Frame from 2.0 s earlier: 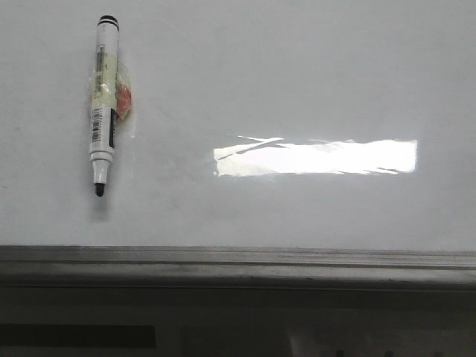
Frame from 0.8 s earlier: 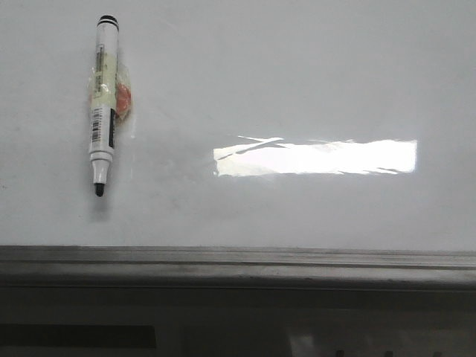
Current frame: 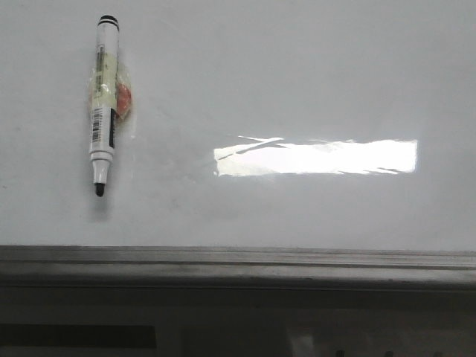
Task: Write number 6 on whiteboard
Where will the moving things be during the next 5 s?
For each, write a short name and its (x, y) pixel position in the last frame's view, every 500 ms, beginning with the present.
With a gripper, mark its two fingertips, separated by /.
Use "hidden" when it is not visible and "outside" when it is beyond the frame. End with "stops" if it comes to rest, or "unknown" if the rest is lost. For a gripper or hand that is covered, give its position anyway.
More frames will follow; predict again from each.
white marker with taped red magnet: (104, 103) (104, 103) (104, 103) (104, 103) (104, 103) (104, 103) (104, 103) (123, 95) (141, 87) (168, 86) (182, 92)
left gripper: outside outside outside outside outside outside (112, 108)/(93, 104) (127, 117)/(107, 109) (142, 126)/(122, 113) (160, 139)/(140, 119) (165, 139)/(144, 112)

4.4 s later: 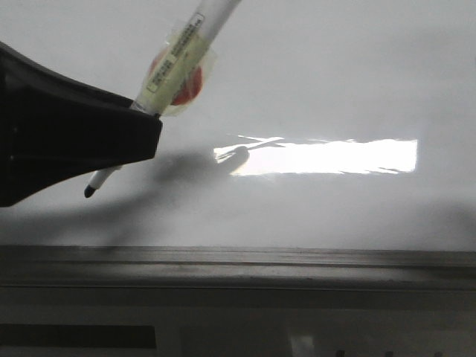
white marker with taped red magnet: (164, 85) (178, 90) (192, 96) (210, 98) (225, 45) (205, 33) (192, 51) (189, 34) (169, 44) (142, 54) (136, 56)
left gripper: (158, 139)/(139, 120) (164, 139)/(143, 114) (169, 139)/(146, 108) (156, 125)/(131, 89) outside outside outside outside outside (104, 124)/(76, 90) (134, 151)/(107, 121)
right gripper: outside outside outside (206, 47)/(250, 50) outside (187, 19)/(225, 25) (191, 12)/(226, 16) (194, 0)/(226, 0) (165, 0)/(199, 0) (137, 0)/(176, 1) (135, 0)/(175, 0)

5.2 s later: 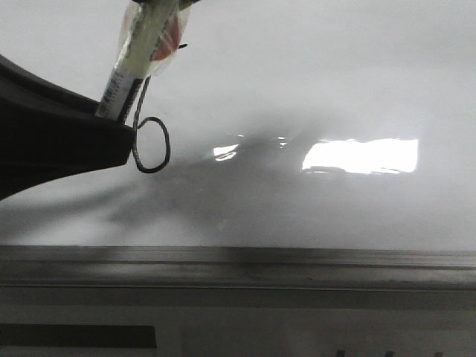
white marker with taped red magnet: (137, 60) (133, 62) (86, 83) (79, 96) (72, 106) stops
left gripper: (132, 147)/(109, 123) (128, 150)/(106, 128) (95, 167)/(71, 159) (97, 156)/(55, 166) (96, 145)/(38, 173) outside outside outside outside outside outside
right gripper: (135, 0)/(177, 0) (147, 1)/(190, 0) (224, 5)/(257, 0) (223, 5)/(256, 0) (222, 5)/(255, 0) outside outside outside outside outside outside

